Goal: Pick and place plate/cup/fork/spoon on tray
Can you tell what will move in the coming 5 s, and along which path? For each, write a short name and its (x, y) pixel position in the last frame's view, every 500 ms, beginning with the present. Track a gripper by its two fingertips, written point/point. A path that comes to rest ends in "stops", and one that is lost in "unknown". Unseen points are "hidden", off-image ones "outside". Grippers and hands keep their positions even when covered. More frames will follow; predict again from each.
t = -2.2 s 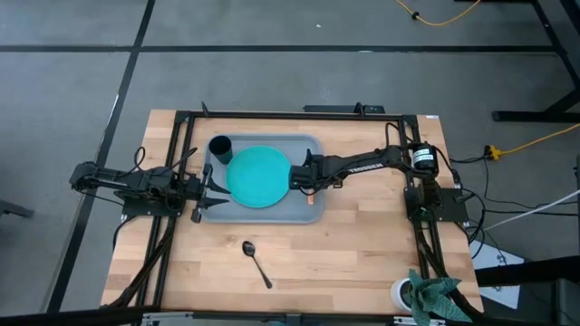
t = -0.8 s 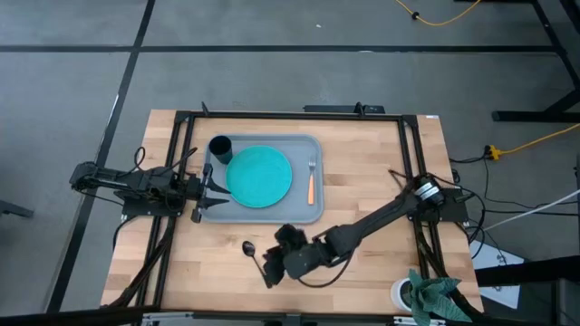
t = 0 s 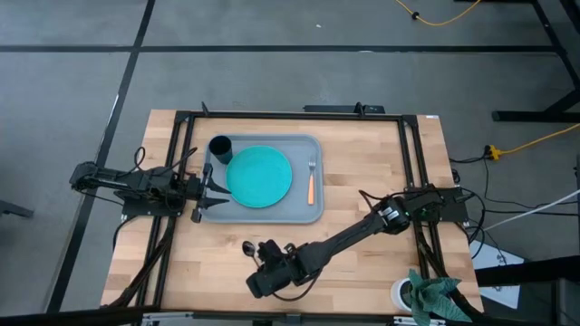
dark metal spoon: (256, 264) (256, 264) (258, 263) hidden (281, 260) (281, 260) (281, 260) (281, 260) (291, 257) (295, 251) (295, 250)
robot's right gripper: (258, 272)/(263, 268) (250, 272)/(253, 267) (245, 265)/(249, 260) (254, 258)/(258, 255) (269, 260)/(274, 256) (267, 274)/(272, 270) (278, 276)/(283, 273) (263, 281)/(268, 277) (287, 280)/(292, 277) (293, 266)/(298, 262) (299, 259)/(301, 253)

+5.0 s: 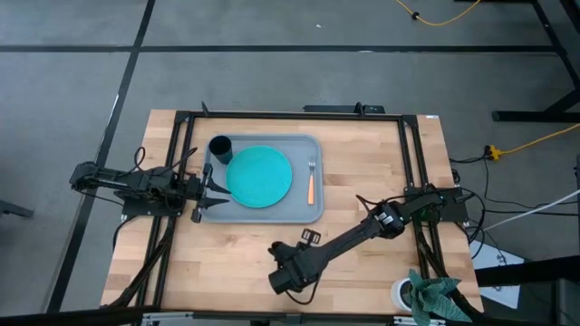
robot's right gripper: (299, 259)/(301, 253) (299, 248)/(300, 242) (301, 214)/(303, 208) (306, 205)/(308, 198) (304, 214)/(305, 207) (296, 227)/(297, 220) (298, 224)/(300, 218) (298, 227)/(299, 220) (296, 242)/(297, 235) (295, 254)/(295, 247) (295, 256)/(295, 249)

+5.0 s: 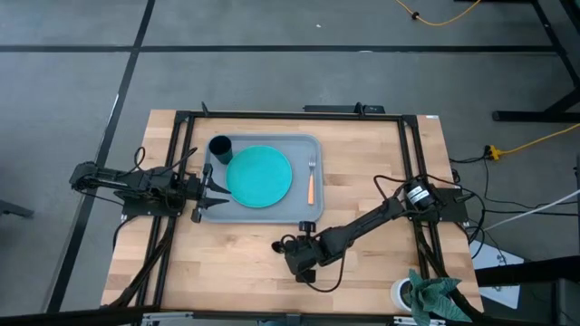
dark metal spoon: (295, 250) (295, 252) (290, 246) (291, 199) hidden (303, 178) stops
robot's right gripper: (295, 256)/(295, 249) (296, 257)/(296, 252) (296, 252)/(296, 252) (295, 194)/(295, 194) (298, 177)/(298, 177) (302, 181)/(302, 181) (302, 179)/(304, 180) (301, 179)/(303, 180) (302, 184)/(304, 182) (322, 197)/(323, 194) (343, 195)/(344, 193)

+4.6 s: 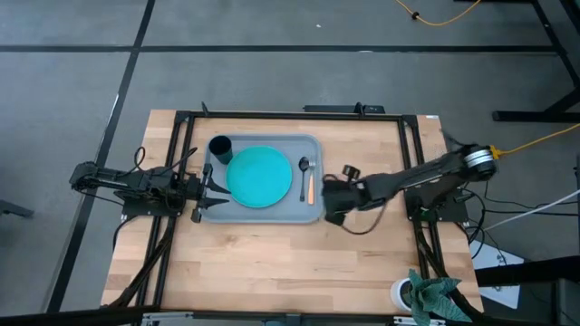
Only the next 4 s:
robot's right gripper: (328, 195)/(329, 192) (345, 197)/(346, 194) (357, 195)/(358, 193) (360, 189)/(361, 186) (365, 179)/(366, 177) stops

